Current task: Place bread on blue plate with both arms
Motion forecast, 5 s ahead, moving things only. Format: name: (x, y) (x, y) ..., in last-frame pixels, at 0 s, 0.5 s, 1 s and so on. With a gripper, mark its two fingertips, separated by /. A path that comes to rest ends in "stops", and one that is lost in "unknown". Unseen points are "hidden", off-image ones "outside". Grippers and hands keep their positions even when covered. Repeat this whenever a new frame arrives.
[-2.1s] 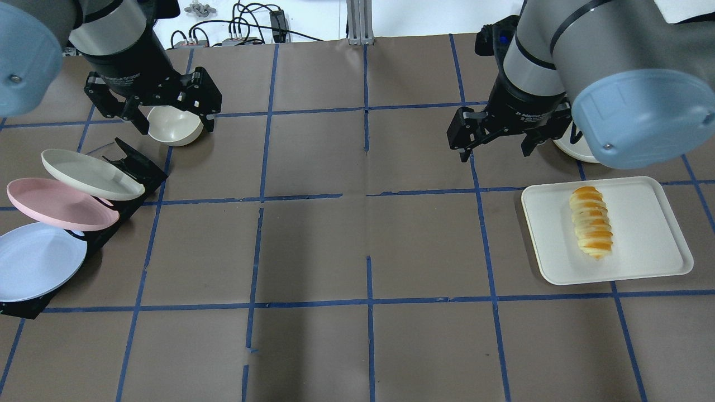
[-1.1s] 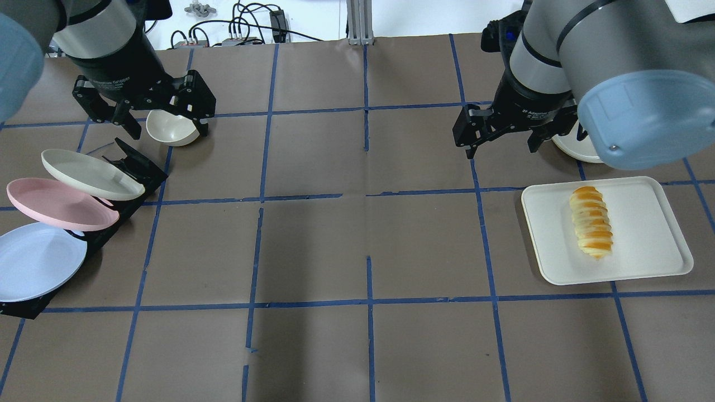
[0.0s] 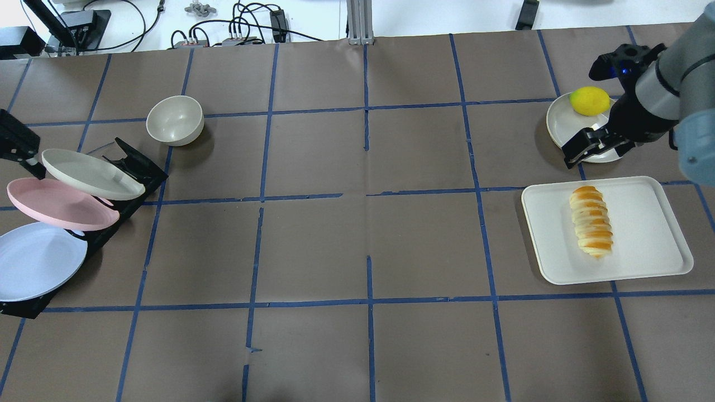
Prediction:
bread loaf: (591, 221) (591, 221) (591, 221) (592, 220) (595, 217) (594, 209) (578, 181) (563, 154) (525, 154) (485, 168) (485, 172)
blue plate: (35, 261) (35, 261) (35, 261) (35, 261) (35, 261) (35, 261) (34, 261) (34, 260) (31, 260) (23, 259) (10, 257)
robot's left gripper: outside/(3, 187) outside outside outside outside outside outside outside outside outside outside
robot's right gripper: (564, 172)/(608, 161) (561, 190)/(601, 182) (566, 202)/(606, 196) (569, 218)/(600, 214) (585, 220)/(589, 220) (594, 197)/(597, 196) (576, 165)/(579, 165) (551, 139)/(555, 138) (515, 140)/(519, 140) (482, 150)/(486, 149) (480, 155)/(484, 154)

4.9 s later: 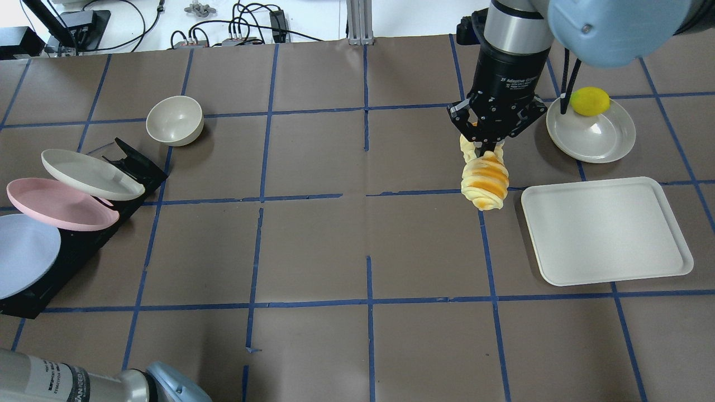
bread loaf: (484, 173) (493, 161) (492, 162) (491, 165) (490, 166) (489, 166) (478, 167) (444, 168) (400, 165) (346, 172) (331, 171)
blue plate: (11, 257) (3, 257) (17, 238) (62, 209) (166, 173) (304, 151) (350, 164) (368, 189) (361, 194) stops
robot's left gripper: outside outside outside (35, 186)/(37, 185) (159, 157)/(161, 157) (264, 147)/(266, 146) (316, 161)/(318, 161) (320, 176)/(325, 175) (235, 158)/(274, 148) (145, 148)/(199, 140) (147, 117)/(207, 113)
robot's right gripper: (480, 155)/(484, 155) (491, 141)/(495, 141) (489, 144)/(493, 143) (487, 145)/(492, 144) (486, 145)/(492, 145) (484, 146)/(492, 145) (481, 147)/(490, 146) (443, 146)/(451, 146) (387, 146)/(393, 145) (359, 153)/(372, 152) (349, 145)/(383, 142)

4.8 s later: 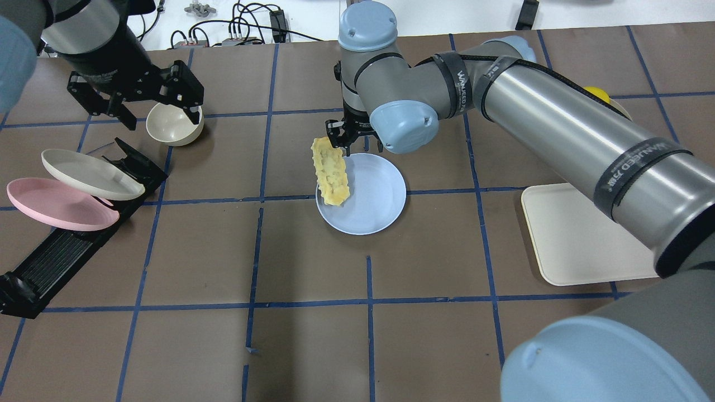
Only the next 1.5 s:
robot's left gripper: (136, 125)/(194, 119) (162, 123)/(220, 122) (155, 117)/(215, 114) (156, 117)/(216, 114)
robot's right gripper: (353, 152)/(376, 150) (352, 136)/(390, 132) (433, 111)/(482, 107) (472, 123)/(525, 121)

